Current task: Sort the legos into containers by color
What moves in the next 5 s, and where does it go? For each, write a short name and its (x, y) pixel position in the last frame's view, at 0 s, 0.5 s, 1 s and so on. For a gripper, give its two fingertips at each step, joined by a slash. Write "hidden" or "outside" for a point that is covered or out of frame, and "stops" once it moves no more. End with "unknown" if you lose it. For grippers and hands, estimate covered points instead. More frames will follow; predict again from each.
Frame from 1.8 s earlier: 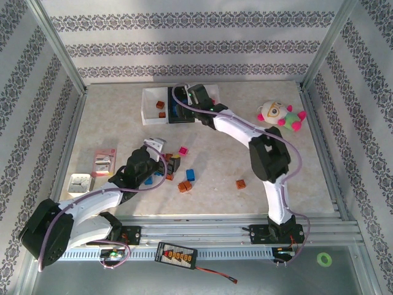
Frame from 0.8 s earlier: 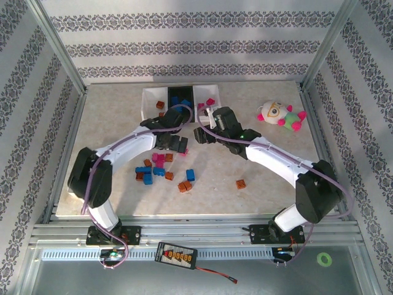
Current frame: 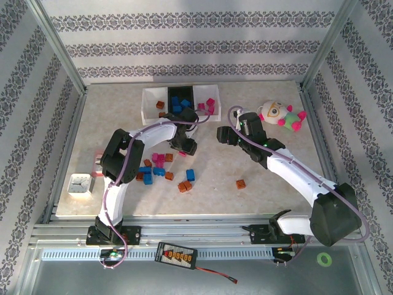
pink lego brick: (183, 151) (185, 150) hidden hidden hidden (206, 109) stops
robot's left gripper: (181, 149)/(191, 153) (184, 148)/(189, 150) (200, 110)/(205, 112) (206, 100)/(211, 102) (202, 95)/(218, 101) (182, 106)/(202, 111) (148, 145)/(166, 143) (137, 162)/(146, 157) (142, 164)/(148, 161) (144, 164)/(152, 160) (143, 166)/(152, 162)
robot's right gripper: (220, 131)/(236, 131) (222, 129)/(238, 129) (227, 129)/(243, 130) (229, 132)/(245, 134) (230, 133)/(247, 136) (225, 146)/(242, 146) (209, 151)/(225, 148) (196, 153)/(213, 145) stops

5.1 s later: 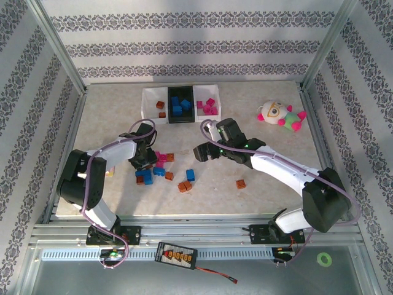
brown lego brick: (148, 165) hidden hidden hidden (155, 109) stops
blue lego brick: (190, 175) (190, 175) (190, 175) (190, 175) (190, 175) (190, 175) (193, 175) (198, 171) (196, 157) hidden (185, 111)
robot's left gripper: (144, 167)/(152, 163) (145, 165)/(151, 162) (150, 116)/(156, 114) (154, 101)/(160, 98) (145, 109)/(163, 100) (131, 136)/(150, 125) (122, 157)/(142, 146) (127, 146)/(149, 147) (137, 147)/(156, 155) stops
robot's right gripper: (196, 151)/(213, 144) (196, 151)/(213, 143) (195, 148)/(212, 141) (196, 145)/(213, 139) (197, 154)/(214, 142) (184, 174)/(197, 158) (187, 176)/(199, 164) (194, 171)/(199, 167) (193, 156)/(197, 153) (180, 105)/(185, 104) (176, 99)/(187, 96)

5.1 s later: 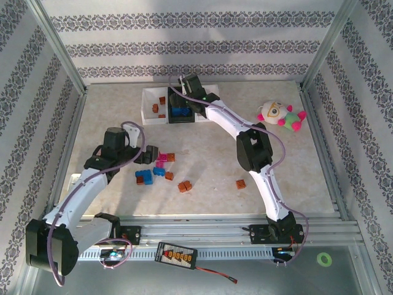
blue lego brick: (148, 179) (148, 179) (148, 179) (148, 179) hidden hidden hidden hidden hidden (177, 99) (177, 99)
robot's left gripper: (136, 145)/(156, 150) (136, 161)/(158, 158) (142, 176)/(155, 174) (145, 179)/(154, 178) (147, 179)/(154, 178) (156, 150)/(162, 149) (173, 102)/(179, 102) (173, 96)/(188, 96) (172, 103)/(191, 109) (195, 144)/(204, 161) (195, 148)/(203, 166)
robot's right gripper: (175, 99)/(188, 97) (188, 119)/(204, 115) (193, 133)/(209, 130) (192, 129)/(208, 126) (192, 129)/(208, 126) (197, 122)/(213, 119) (206, 125)/(223, 123) (213, 127)/(232, 126) (227, 153)/(248, 153) (231, 183)/(250, 183) (236, 184)/(242, 184)

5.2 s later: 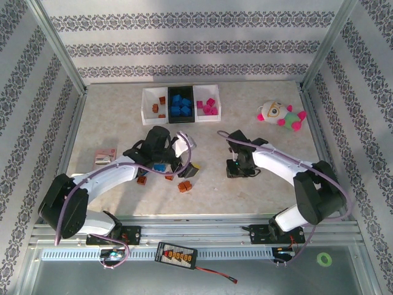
brown lego brick: (182, 187) (182, 187) (182, 187) (182, 187) (182, 187) (182, 187) (182, 187) (181, 187) (181, 187) (175, 169) (169, 151)
robot's left gripper: (191, 149)/(199, 168) (168, 152)/(184, 166) (160, 153)/(179, 163) (161, 155)/(179, 166) (173, 162)/(185, 179) (180, 173)/(190, 189) (181, 177)/(188, 188) (180, 180)/(186, 188) (178, 184)/(184, 193) (180, 184)/(184, 189) (180, 179)/(184, 183)
robot's right gripper: (231, 176)/(237, 176) (187, 126)/(192, 126) (159, 102)/(164, 101) (153, 101)/(166, 98) (175, 104)/(191, 101) (200, 123)/(216, 121) (203, 122)/(219, 122) stops

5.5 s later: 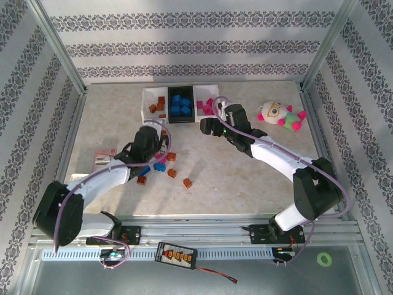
brown lego brick: (163, 133) hidden (161, 112) stops
brown lego brick: (187, 183) (187, 183) (187, 183) hidden (187, 183) hidden hidden hidden hidden hidden (154, 115)
robot's left gripper: (162, 135)/(168, 136) (151, 102)/(156, 101) (150, 101)/(163, 101) (131, 106)/(152, 104) (124, 125)/(146, 124) (123, 129)/(145, 128) (126, 150)/(148, 149) (135, 156)/(156, 155) (131, 158)/(152, 155) (128, 167)/(148, 159) (134, 175)/(149, 165)
robot's right gripper: (203, 123)/(219, 123) (196, 132)/(212, 130) (188, 148)/(203, 140) (180, 178)/(191, 163) (183, 184)/(189, 174) (186, 180)/(188, 177) (177, 137)/(179, 135) (160, 106)/(163, 105) (153, 100)/(159, 98) (154, 103)/(168, 97) (159, 119)/(173, 110)

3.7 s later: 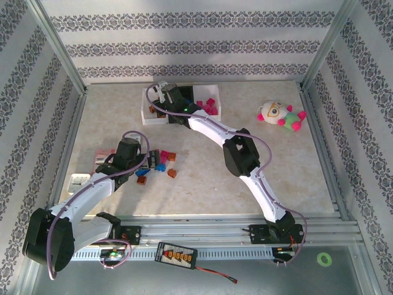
long blue lego brick: (142, 170) (143, 170) (143, 171) (144, 171) hidden hidden hidden hidden hidden (182, 107) (182, 107)
robot's left gripper: (135, 156)/(156, 155) (130, 160)/(151, 155) (130, 171)/(149, 161) (137, 173)/(148, 166) (143, 147)/(155, 140) (169, 103)/(181, 98) (172, 102)/(188, 97) (165, 88)/(186, 84) (128, 125)/(150, 119) (115, 139)/(137, 130) (117, 142)/(138, 133)
robot's right gripper: (156, 103)/(159, 102) (151, 99)/(162, 96) (155, 105)/(170, 98) (162, 122)/(177, 113) (182, 117)/(198, 109) (199, 125)/(216, 117) (200, 126)/(217, 119) (190, 140)/(206, 130) (169, 172)/(178, 157) (170, 177)/(174, 168) (173, 167)/(174, 164)

